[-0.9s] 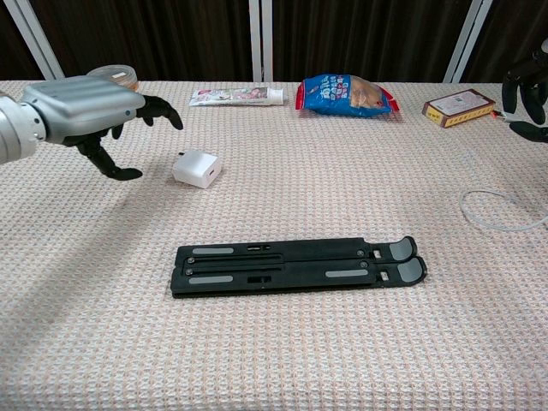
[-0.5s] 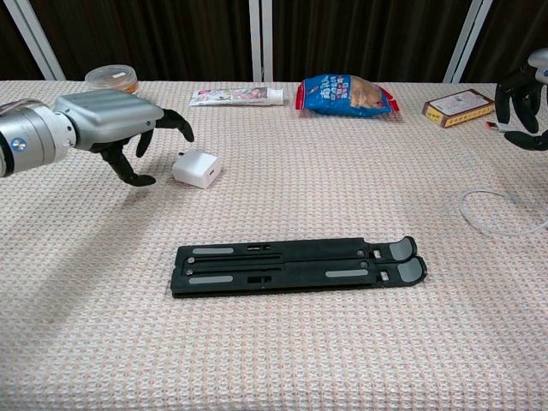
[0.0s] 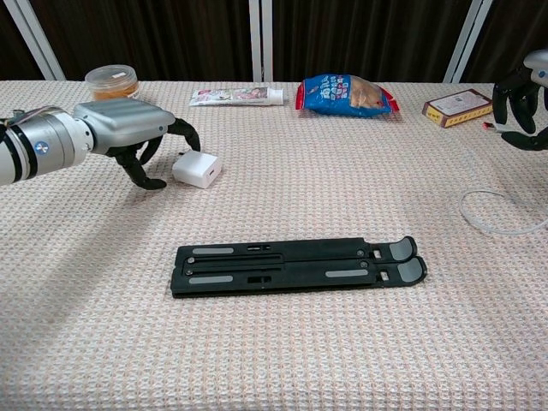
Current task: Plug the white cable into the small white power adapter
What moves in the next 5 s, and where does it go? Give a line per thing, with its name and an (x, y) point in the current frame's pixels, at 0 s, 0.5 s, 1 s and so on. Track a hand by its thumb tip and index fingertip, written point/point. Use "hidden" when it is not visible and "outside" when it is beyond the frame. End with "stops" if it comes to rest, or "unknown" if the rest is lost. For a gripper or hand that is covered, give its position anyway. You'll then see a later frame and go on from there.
small white power adapter: (197, 169) (197, 170) (198, 171) (205, 155) (219, 132) (234, 119) (248, 117) (256, 114) (254, 113) (255, 116) (257, 118)
white USB cable: (508, 199) (507, 199) (507, 200) (497, 182) (446, 176) (416, 173) (406, 172) (403, 171) stops
left robot hand: (164, 184)/(198, 150) (174, 186)/(202, 152) (177, 185)/(199, 154) (188, 172)/(204, 137) (201, 150)/(215, 113) (216, 137)/(229, 101) (230, 135)/(242, 98) (237, 132)/(250, 95) (236, 132)/(249, 95) (237, 134)/(249, 97) (238, 136)/(250, 100)
right robot hand: (503, 136)/(500, 122) (502, 138)/(499, 125) (503, 140)/(501, 127) (448, 128)/(444, 116) (358, 126)/(355, 114) (310, 123)/(307, 111) (297, 121)/(296, 109) (294, 120)/(293, 108) (292, 120)/(290, 107) (290, 122)/(288, 110) (288, 126)/(286, 113)

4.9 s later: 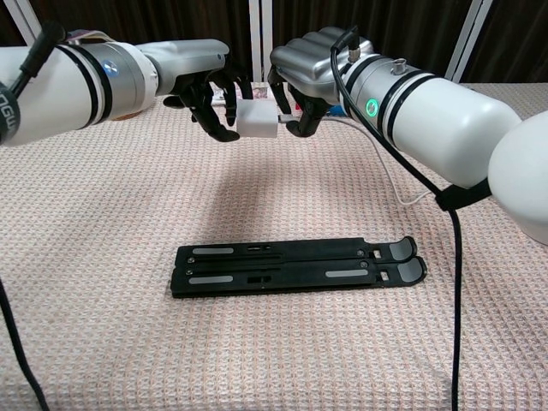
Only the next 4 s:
small white power adapter: (257, 118) (257, 119) (257, 119) (257, 118) (260, 119) (261, 120) (257, 122) (227, 136) (208, 151)
white USB cable: (400, 174) (399, 173) (398, 172) (400, 173) (401, 174) (401, 174) (400, 175) (392, 187) (385, 191)
left robot hand: (238, 136)/(250, 99) (239, 138)/(250, 100) (241, 138)/(250, 101) (239, 137)/(249, 100) (241, 137)/(252, 99) (243, 139)/(254, 101) (238, 140)/(250, 103) (208, 151)/(223, 116) (137, 131)/(161, 91)
right robot hand: (289, 126)/(287, 113) (286, 124)/(284, 112) (284, 123)/(283, 111) (297, 126)/(293, 107) (301, 125)/(300, 111) (297, 124)/(299, 116) (303, 142)/(281, 82) (339, 131)/(309, 33) (452, 112)/(435, 23)

